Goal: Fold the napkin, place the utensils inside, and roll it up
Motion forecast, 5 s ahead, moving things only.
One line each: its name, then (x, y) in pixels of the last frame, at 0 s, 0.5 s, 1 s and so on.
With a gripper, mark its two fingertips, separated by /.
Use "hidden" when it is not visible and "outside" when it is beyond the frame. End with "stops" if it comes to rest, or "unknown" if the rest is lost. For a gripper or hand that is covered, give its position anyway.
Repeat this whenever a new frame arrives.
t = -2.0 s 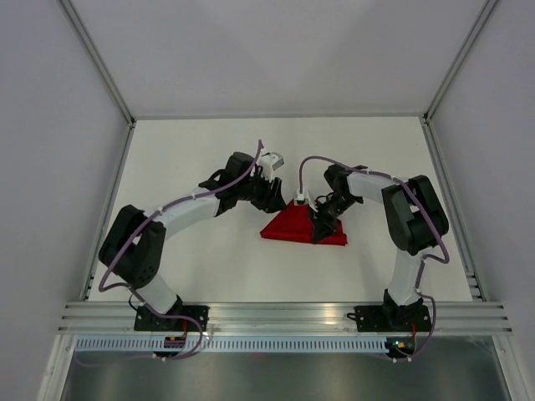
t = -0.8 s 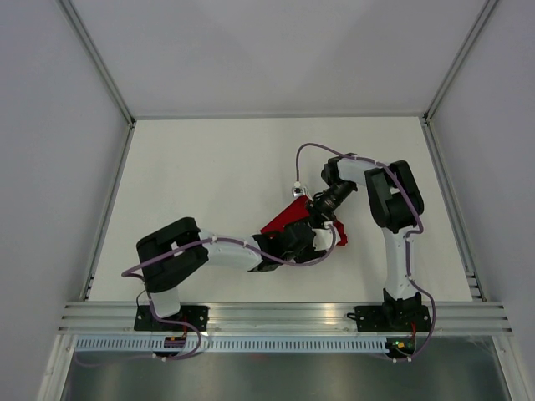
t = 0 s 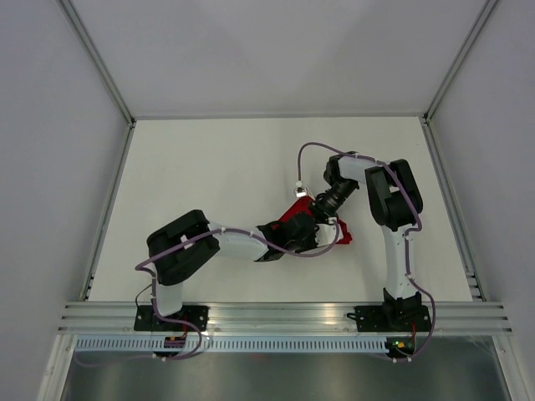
robot's left gripper: (310, 232)/(313, 240) (313, 233)/(315, 239) (314, 230)/(315, 233) (312, 233)/(313, 234) (311, 237)/(312, 238) (309, 234)/(311, 237) (289, 217)/(294, 221) (275, 208)/(283, 213) (297, 222)/(305, 234) (304, 230)/(310, 243) (311, 235)/(313, 241)
robot's right gripper: (316, 242)/(316, 239) (321, 225)/(324, 217) (335, 221)/(340, 209) (319, 244)/(323, 225) (315, 240)/(318, 226) (315, 237)/(316, 233) (314, 237)/(314, 234) (315, 235)/(315, 232) (315, 236)/(315, 235) stops

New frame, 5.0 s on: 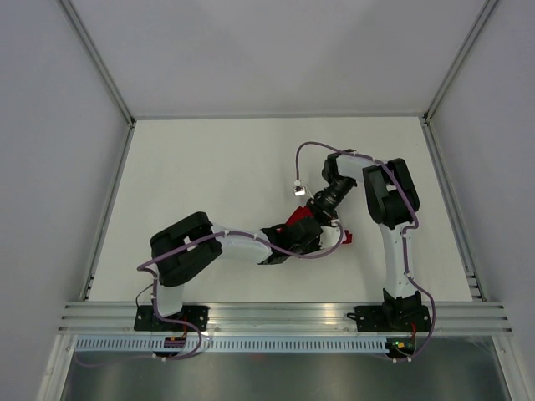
robot's left gripper: (311, 236)/(313, 240) (314, 236)/(315, 240) (314, 234)/(315, 237) (318, 241)/(318, 243) (310, 238)/(311, 240) (307, 235)/(308, 236) (307, 235)/(308, 235) (307, 235)/(308, 235) (307, 237)/(307, 237) (304, 237)/(307, 237) (293, 217)/(298, 219)
robot's right gripper: (316, 239)/(316, 238) (318, 239)/(319, 236) (321, 229)/(322, 224) (331, 211)/(335, 201) (334, 203)/(343, 193) (342, 193)/(351, 184) (323, 236)/(327, 218) (314, 249)/(316, 230) (309, 241)/(310, 226) (308, 237)/(308, 232) (306, 237)/(306, 232)

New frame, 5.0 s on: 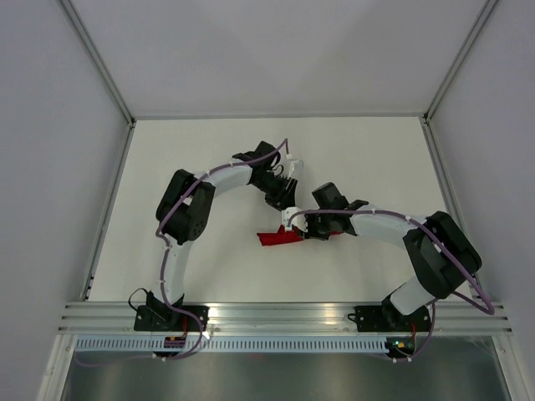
red cloth napkin: (300, 232) (299, 229) (299, 227) (299, 228) (302, 229) (305, 230) (307, 229) (307, 230) (306, 236) (304, 243) (303, 242)
robot's left gripper: (291, 214)/(296, 216) (262, 200)/(270, 203) (283, 220)/(292, 228) (299, 225)/(305, 236) (299, 224)/(304, 233) (305, 229)/(307, 234) (309, 231)/(310, 235) (310, 230)/(311, 232) (309, 240)/(309, 241) (307, 247)/(308, 248) (306, 246)/(307, 247)
robot's right gripper: (306, 237)/(306, 232) (306, 233)/(305, 230) (305, 232)/(305, 229) (305, 231)/(305, 229) (305, 231)/(305, 229) (310, 232)/(309, 226) (316, 225)/(316, 218) (336, 205)/(338, 197) (327, 238)/(331, 220) (315, 248)/(315, 230) (312, 246)/(312, 239)

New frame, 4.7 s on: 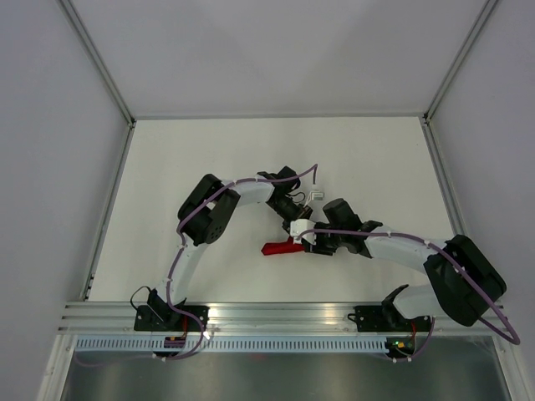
red cloth napkin: (304, 243) (303, 241) (304, 239) (306, 235) (307, 235) (308, 235) (309, 236) (312, 232) (314, 225) (322, 218) (327, 215)
robot's left gripper: (307, 247)/(308, 248) (301, 241)/(304, 243) (282, 207)/(287, 211) (270, 205)/(278, 211) (293, 221)/(300, 231) (304, 230)/(309, 243) (308, 230)/(310, 238) (311, 230)/(312, 234) (314, 224)/(315, 227) (321, 219)/(324, 221) (328, 217)/(331, 219)
robot's right gripper: (312, 247)/(312, 236) (311, 245)/(311, 239) (313, 243)/(312, 238) (314, 238)/(314, 234) (314, 236)/(314, 234) (315, 237)/(315, 234) (316, 236)/(316, 234) (316, 232)/(317, 228) (323, 193)/(330, 187) (339, 184)/(350, 180) (342, 196)/(353, 193)

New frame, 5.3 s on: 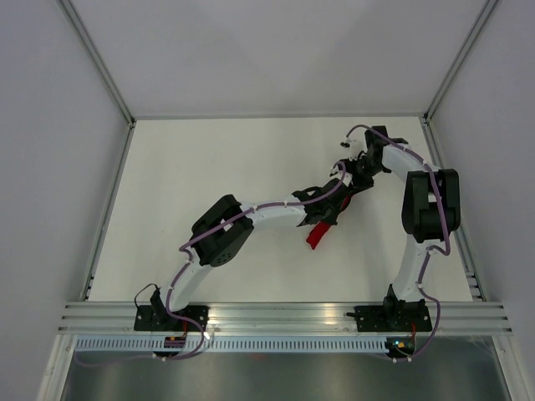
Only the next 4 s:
robot's left gripper: (331, 216)/(334, 218) (331, 217)/(338, 219) (331, 217)/(340, 220) (328, 217)/(339, 221) (327, 217)/(339, 221) (325, 206)/(338, 210) (288, 188)/(302, 191) (241, 197)/(257, 200) (229, 201)/(245, 205)
robot's right gripper: (339, 195)/(350, 193) (336, 192)/(347, 190) (333, 188)/(345, 185) (334, 180)/(345, 177) (334, 177)/(345, 174) (334, 176)/(345, 173) (353, 160)/(366, 158) (378, 170)/(394, 167) (377, 180)/(393, 177)

